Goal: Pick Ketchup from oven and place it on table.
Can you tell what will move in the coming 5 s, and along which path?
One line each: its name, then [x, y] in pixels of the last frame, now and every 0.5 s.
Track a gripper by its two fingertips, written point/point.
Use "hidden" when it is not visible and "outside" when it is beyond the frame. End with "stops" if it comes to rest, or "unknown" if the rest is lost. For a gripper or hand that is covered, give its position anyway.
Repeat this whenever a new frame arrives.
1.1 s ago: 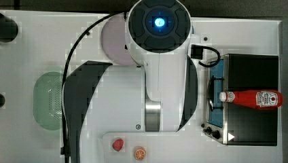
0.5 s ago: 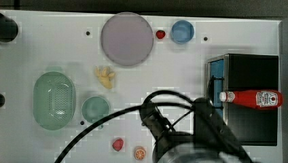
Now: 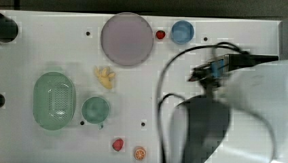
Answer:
red ketchup bottle: hidden [253, 99] [253, 99] [251, 99] [250, 99] [226, 85] [191, 67] hidden hidden hidden hidden
gripper: [209, 110]/[197, 81] [250, 108]/[245, 81] [268, 117]/[267, 92] [269, 115]/[271, 92] [265, 107]/[266, 90] [257, 102]/[256, 84] [192, 63]/[184, 46] [141, 78]/[129, 65] [150, 94]/[140, 83] [163, 104]/[154, 91] [158, 94]/[146, 79]

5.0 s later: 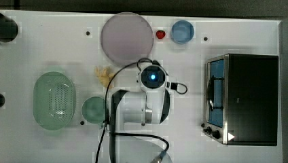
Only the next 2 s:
gripper: [158, 98]/[146, 82] [161, 74]/[146, 53] [168, 72]/[152, 47] [177, 83]/[158, 56] [168, 83]/[148, 56]

